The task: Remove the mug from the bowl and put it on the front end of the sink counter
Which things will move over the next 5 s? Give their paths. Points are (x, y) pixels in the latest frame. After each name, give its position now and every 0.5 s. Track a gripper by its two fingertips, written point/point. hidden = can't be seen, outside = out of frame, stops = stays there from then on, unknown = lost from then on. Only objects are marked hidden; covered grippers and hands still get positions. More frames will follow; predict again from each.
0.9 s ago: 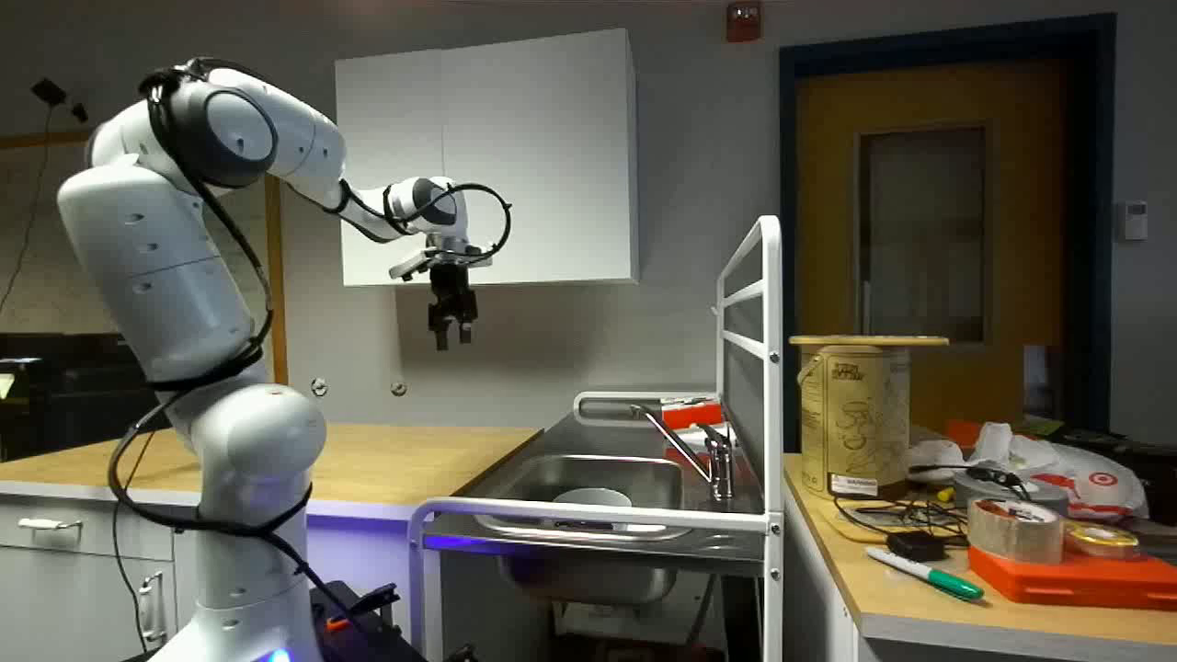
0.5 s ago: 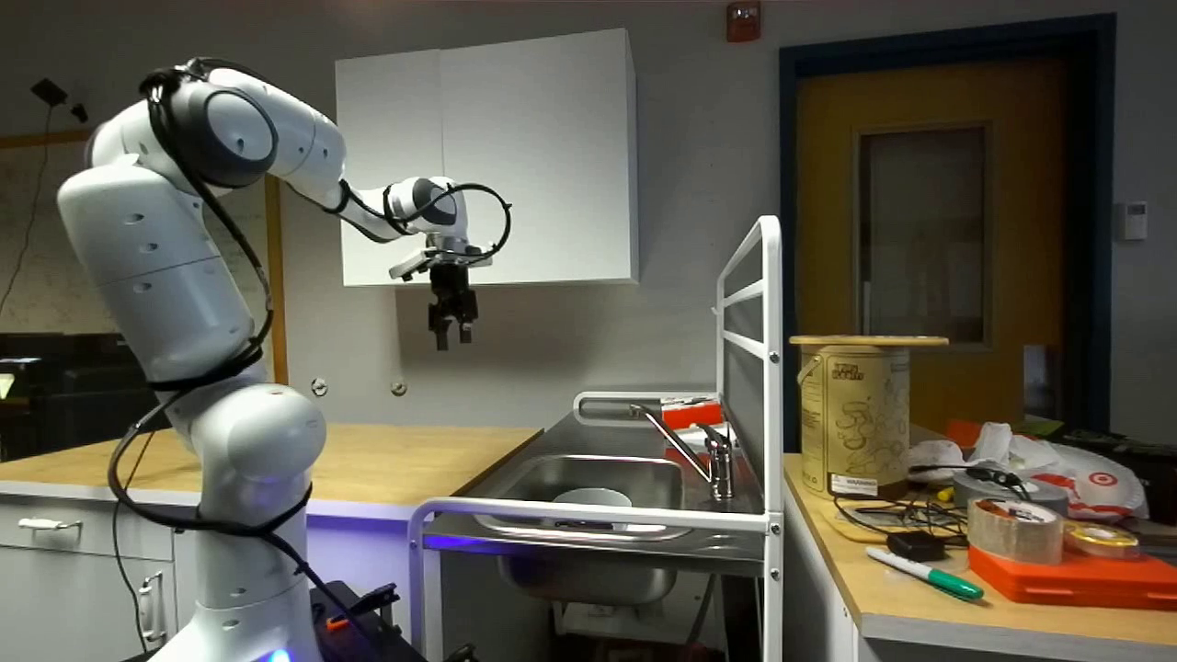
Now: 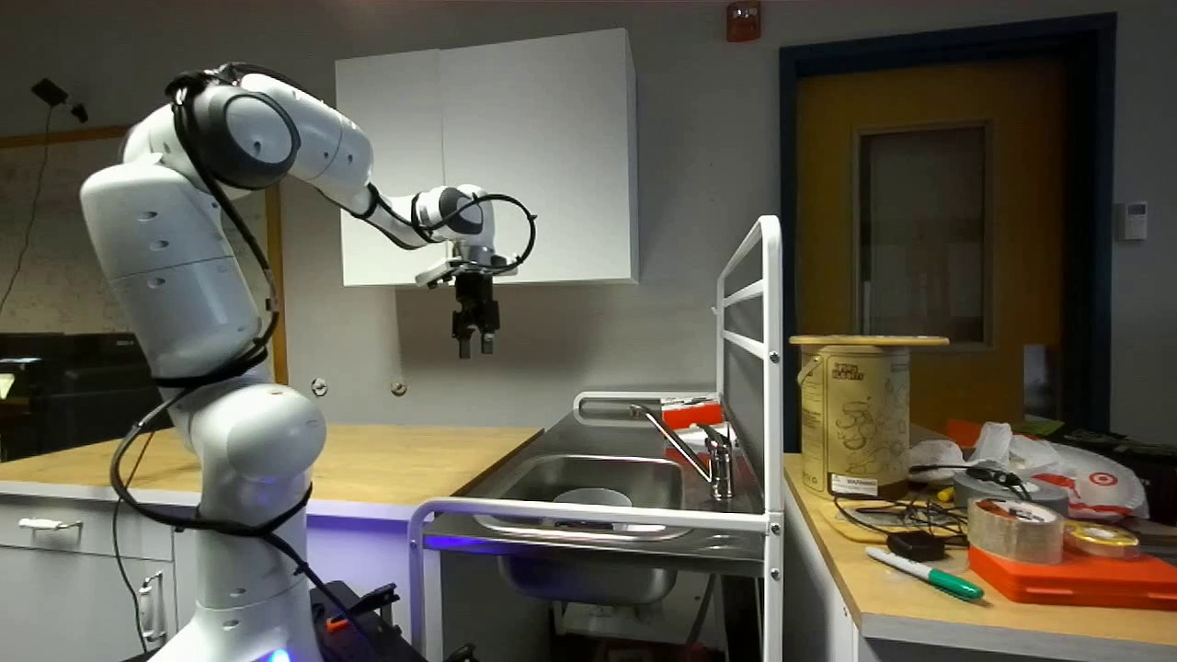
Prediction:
brown mug: (579, 542) (579, 542) (579, 542) (579, 542) (579, 542) (579, 542) (579, 542) (580, 535) (581, 505) (573, 472) (545, 442)
gripper: (486, 352)/(465, 357) (538, 381)/(519, 380) (576, 415)/(561, 407) (593, 463)/(582, 451) (590, 493)/(582, 478) (585, 519)/(579, 503) (579, 530)/(576, 520) (582, 523)/(582, 521) (586, 497)/(585, 496) (574, 451)/(573, 450) (544, 423)/(543, 422)

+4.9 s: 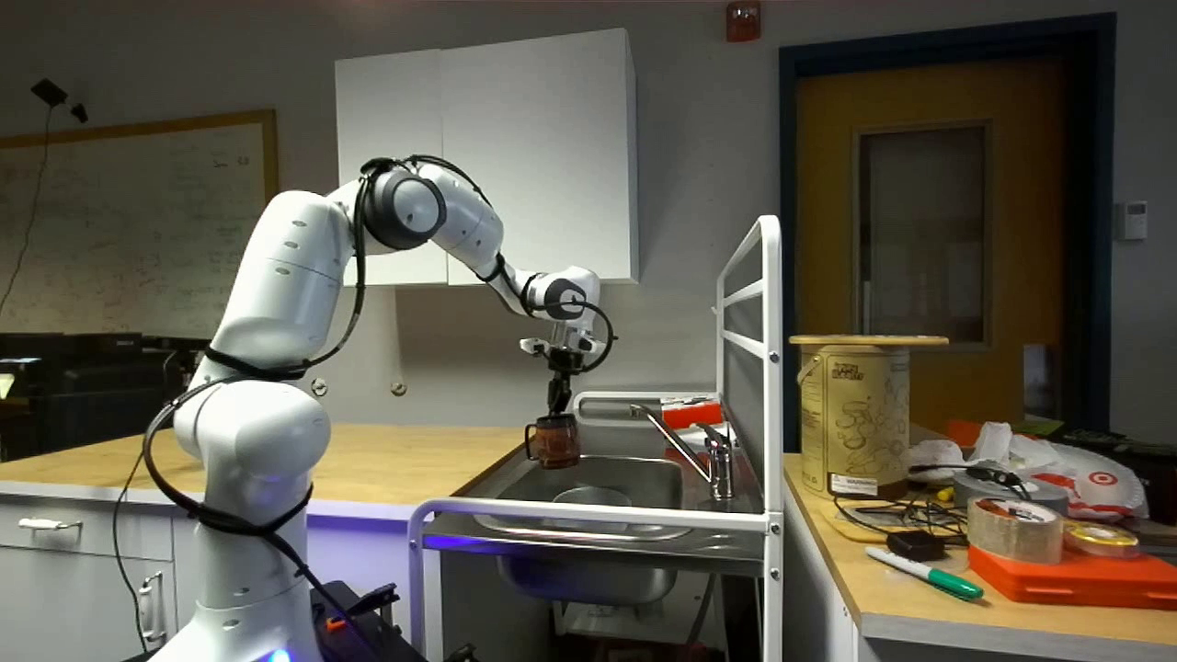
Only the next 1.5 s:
brown mug: (554, 441) (522, 444) (505, 446) (502, 447)
gripper: (552, 427)/(551, 426) (521, 426)/(520, 426) (499, 432)/(498, 431) (493, 446)/(484, 442)

